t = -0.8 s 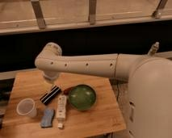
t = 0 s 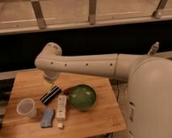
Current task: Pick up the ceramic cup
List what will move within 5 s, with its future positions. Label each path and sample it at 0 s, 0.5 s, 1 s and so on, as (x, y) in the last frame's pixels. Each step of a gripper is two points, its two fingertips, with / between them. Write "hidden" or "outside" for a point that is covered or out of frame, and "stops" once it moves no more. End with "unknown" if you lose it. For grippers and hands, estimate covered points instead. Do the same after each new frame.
translucent white cup: (27, 108) (27, 108) (27, 108) (27, 108) (27, 108) (27, 108) (27, 108) (27, 108) (27, 108) (28, 108) (27, 104)
robot's right gripper: (48, 92)/(57, 75) (48, 92)/(57, 75) (48, 92)/(57, 75) (48, 92)/(57, 75) (42, 89)/(49, 71) (35, 87)/(42, 69) (33, 88)/(39, 70) (23, 99)/(28, 81) (25, 105)/(29, 88) (29, 107)/(32, 96) (29, 101)/(29, 100)

